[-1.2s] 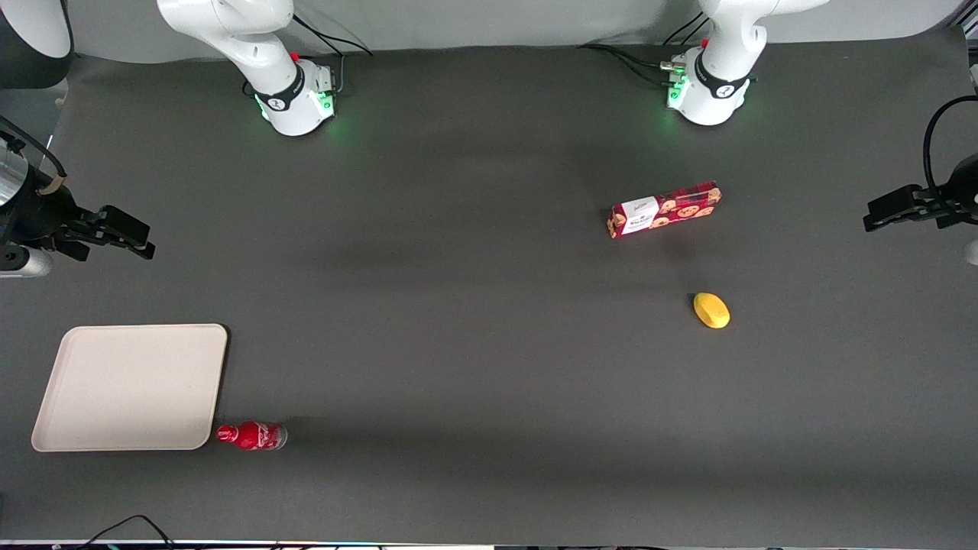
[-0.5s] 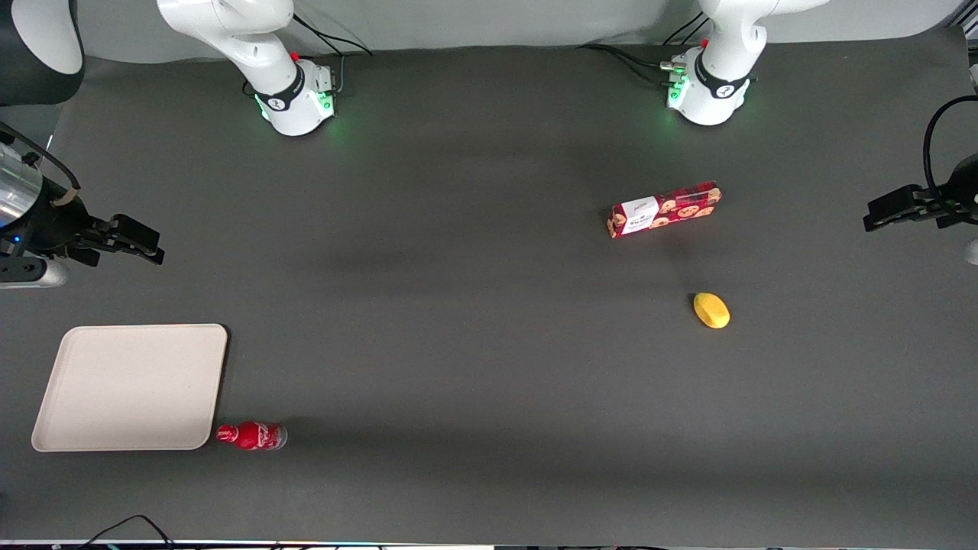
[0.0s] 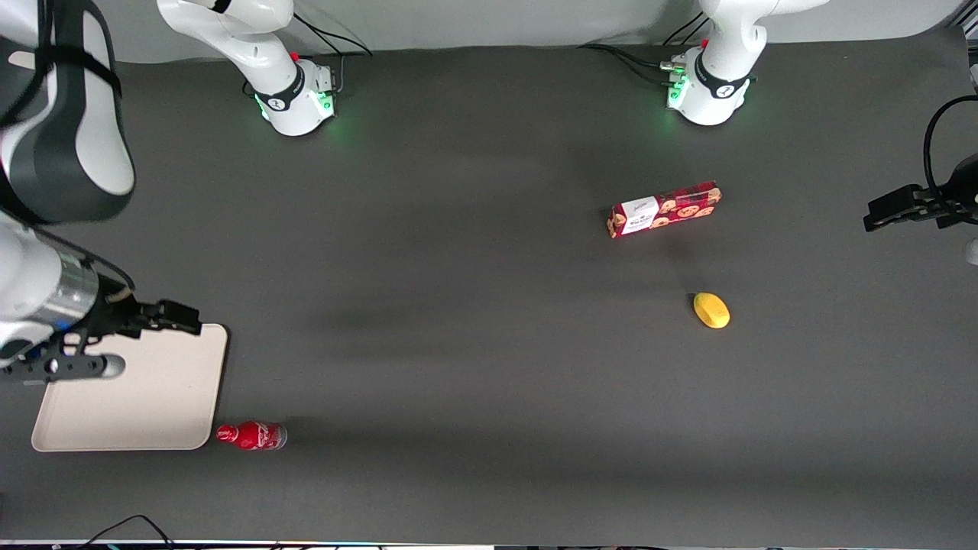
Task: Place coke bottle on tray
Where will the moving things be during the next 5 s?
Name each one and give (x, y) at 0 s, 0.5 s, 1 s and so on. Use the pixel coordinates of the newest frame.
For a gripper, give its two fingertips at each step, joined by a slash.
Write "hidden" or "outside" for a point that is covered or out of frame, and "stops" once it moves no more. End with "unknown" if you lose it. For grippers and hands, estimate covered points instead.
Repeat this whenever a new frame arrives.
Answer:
red coke bottle: (252, 437) (252, 437) (252, 437) (252, 437) (252, 437) (252, 437) (249, 429) (177, 394) (62, 365) (22, 362) (38, 367)
gripper: (144, 334)/(199, 331) (165, 392)/(217, 389) (204, 422)/(251, 418) (207, 432)/(255, 429) (213, 438)/(256, 435) (224, 438)/(249, 436) (226, 434)/(242, 432) (143, 395)/(162, 395) (15, 368)/(36, 366) outside/(0, 363) outside/(15, 365)

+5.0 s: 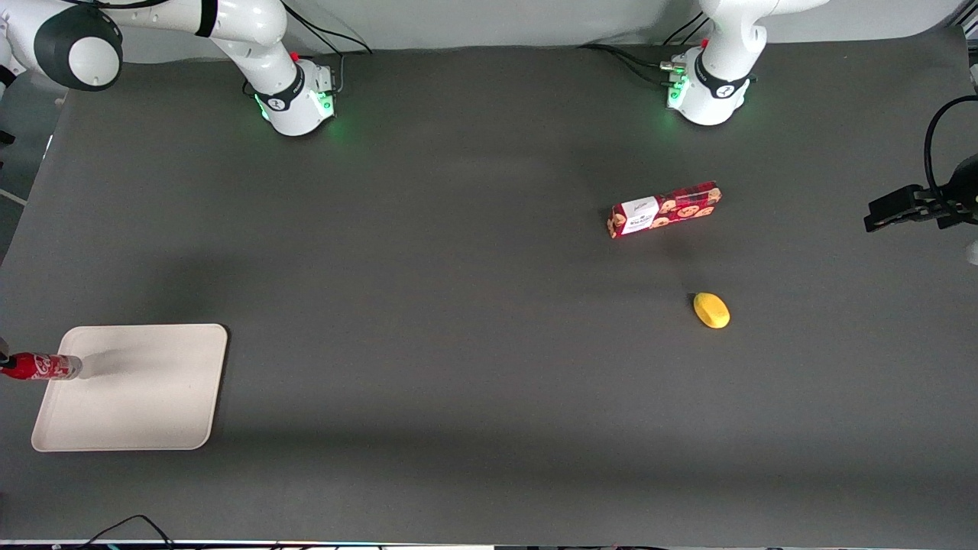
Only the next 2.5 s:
gripper: outside/(15, 365) (3, 377)/(20, 371) outside/(22, 370) outside (0, 346)/(62, 341) (77, 278)/(130, 284)

